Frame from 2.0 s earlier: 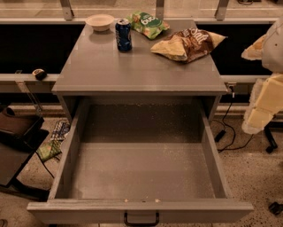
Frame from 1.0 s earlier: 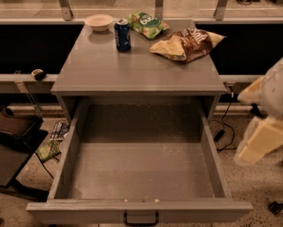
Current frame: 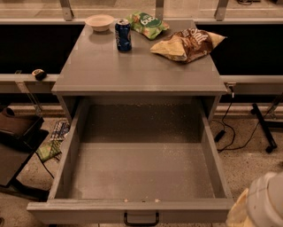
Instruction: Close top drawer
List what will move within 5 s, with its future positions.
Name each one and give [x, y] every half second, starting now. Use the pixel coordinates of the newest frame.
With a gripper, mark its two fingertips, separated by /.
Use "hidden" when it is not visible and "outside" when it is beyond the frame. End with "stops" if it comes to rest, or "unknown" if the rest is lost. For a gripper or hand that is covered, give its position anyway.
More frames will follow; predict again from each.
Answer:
grey top drawer: [141, 155] [141, 155] [141, 155] [141, 150] [141, 145] [141, 140] [141, 138] [142, 134] [141, 130] [141, 127] [142, 123]
robot gripper: [227, 222]/[230, 225] outside outside outside outside [184, 189]/[182, 193] [180, 186]/[178, 191] [179, 181]/[177, 185] [178, 174]/[176, 178] [175, 166]/[173, 170] [170, 158]/[168, 161]

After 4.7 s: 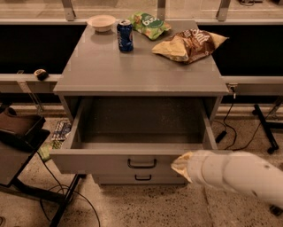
grey top drawer: [142, 126] [142, 121] [142, 118] [142, 116] [141, 114] [141, 111] [141, 109] [141, 109] [141, 108] [141, 107] [141, 104]
robot gripper: [173, 163]/[171, 166] [169, 155]/[167, 158] [166, 151]/[165, 154] [165, 147]/[164, 150] [162, 142]/[161, 145] [160, 138]/[159, 140] [161, 136]/[159, 138] [161, 135]/[160, 138] [162, 133]/[158, 143] [165, 129]/[156, 150] [170, 120]/[156, 160]

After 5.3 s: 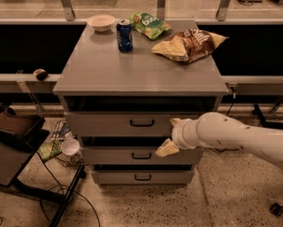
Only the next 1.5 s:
robot gripper: [170, 120]/[156, 153] [165, 131]/[159, 143] [167, 140]/[165, 143] [176, 104]/[174, 107]

